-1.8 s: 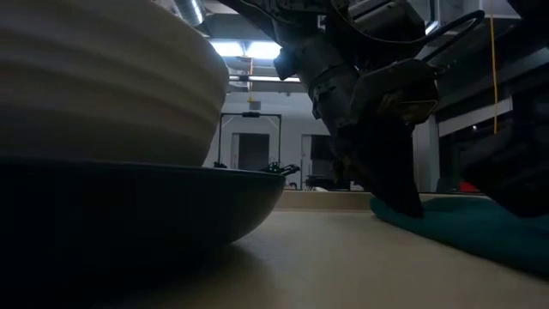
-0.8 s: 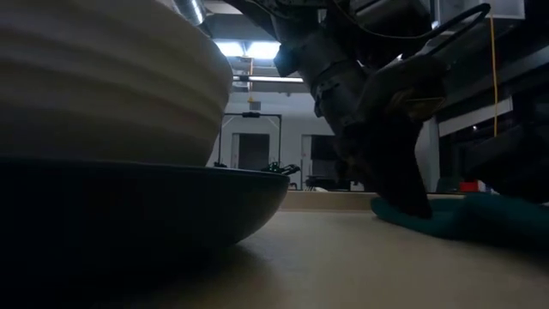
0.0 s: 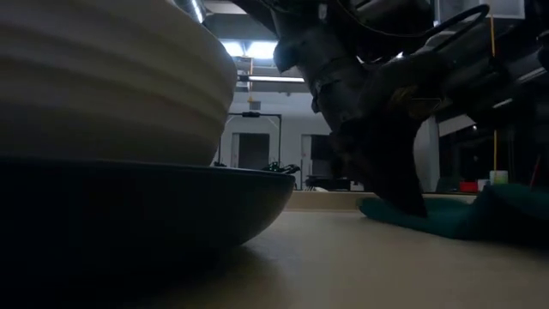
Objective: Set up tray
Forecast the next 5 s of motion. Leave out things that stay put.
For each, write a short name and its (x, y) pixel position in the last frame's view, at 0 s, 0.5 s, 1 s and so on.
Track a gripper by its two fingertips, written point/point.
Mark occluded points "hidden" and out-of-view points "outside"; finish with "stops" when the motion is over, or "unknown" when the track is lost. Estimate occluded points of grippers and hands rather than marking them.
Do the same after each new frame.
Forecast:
robot's left gripper: (421, 223)/(421, 223) (415, 133)/(416, 132) (401, 18)/outside (390, 38)/(405, 12) (387, 107)/(388, 107) (389, 203)/(389, 203) (410, 202)/(410, 202) (417, 197)/(417, 197) (428, 217)/(428, 217) (430, 213)/(430, 213) (440, 202)/(440, 202)
robot's right gripper: outside outside (539, 138)/(535, 139) (482, 111)/(474, 120) outside/(454, 16) outside outside outside outside outside outside

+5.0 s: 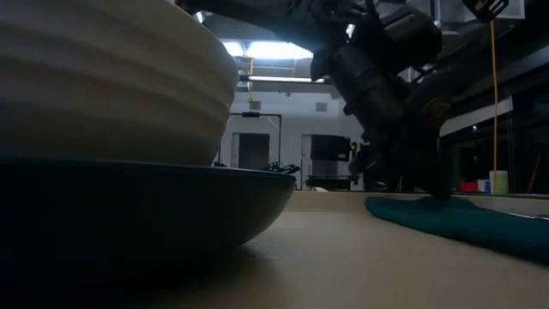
robot's left gripper: (440, 202)/(440, 202) (468, 159)/(468, 159) (466, 159)/(467, 158) (425, 102)/(425, 101) (389, 15)/(389, 15) (350, 8)/(350, 8) outside outside outside outside outside
robot's right gripper: outside outside (544, 13)/(541, 16) outside/(535, 1) (433, 55)/(431, 57) (402, 75)/(402, 77) (385, 119)/(388, 125) (350, 159)/(358, 162) (316, 164)/(327, 168) (308, 161)/(319, 163) (338, 188)/(351, 188)

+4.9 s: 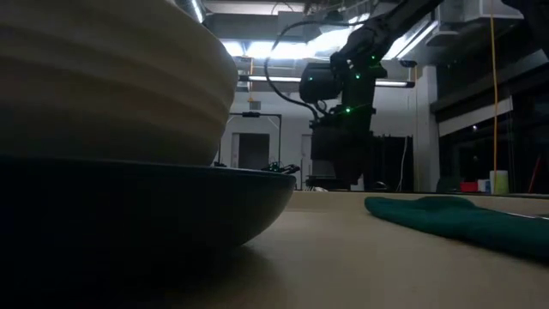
orange-handled spoon: (352, 193) (352, 193) (352, 193) (363, 184) (414, 137) (447, 95) (468, 118) (481, 156) (486, 176) (487, 197) (492, 208)
robot's right gripper: (340, 186)/(352, 185) (330, 186)/(344, 188) (331, 207)/(344, 207) (344, 208)/(345, 208) (387, 146)/(388, 146) (409, 97)/(411, 98) (415, 117)/(417, 118) (436, 167)/(439, 168) (464, 188)/(467, 188) (462, 196)/(465, 196) (479, 217)/(483, 217)

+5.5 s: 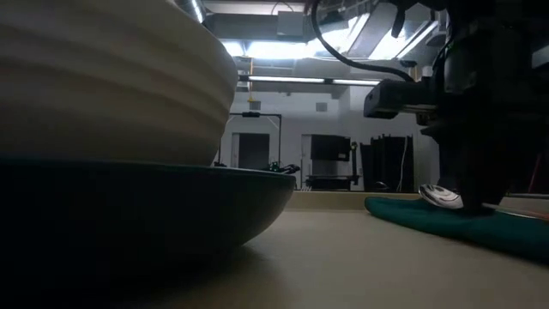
metal knife: (530, 216) (527, 216) (523, 216) (520, 215) stops
robot's right gripper: (477, 217)/(486, 218) (472, 217)/(484, 218) (460, 198)/(480, 201) (490, 137)/(510, 137) (506, 132)/(528, 134) (518, 178)/(524, 179) outside outside outside outside outside

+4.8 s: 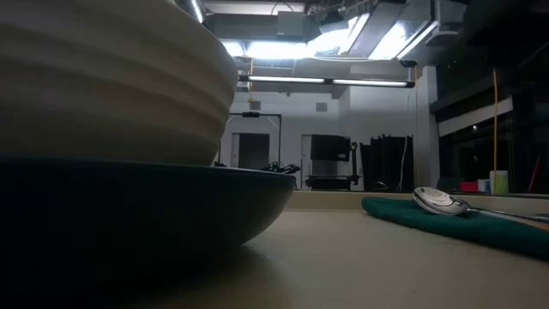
robot's right gripper: outside outside outside outside outside outside outside outside outside (423, 55)/(430, 56) (345, 123)/(358, 123)

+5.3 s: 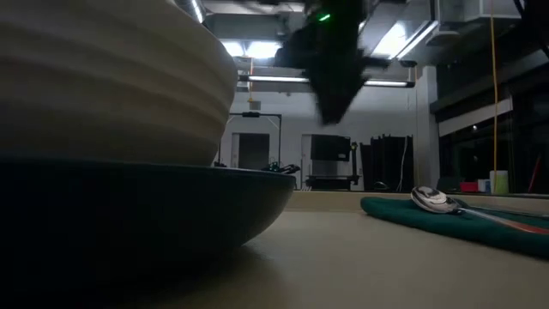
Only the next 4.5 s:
orange-handled fork: (304, 191) (304, 191) (304, 191) (304, 191) (304, 191) (304, 187) (304, 172) (304, 156) (329, 45) (333, 36)
robot's left gripper: outside (250, 9)/(250, 9) (277, 86)/(277, 85) (307, 142)/(312, 133) (282, 170)/(293, 167) (275, 200)/(289, 199) (277, 206)/(283, 206) (305, 164)/(305, 164) (331, 49)/(332, 49) (342, 29)/(342, 29)
robot's right gripper: (311, 133)/(322, 133) (426, 59)/(434, 60) (448, 64)/(454, 71) (440, 60)/(445, 66) (428, 48)/(430, 49) (435, 46)/(436, 48) (437, 46)/(437, 48) (437, 47)/(438, 49) (394, 2)/(396, 13) (347, 5)/(348, 18)

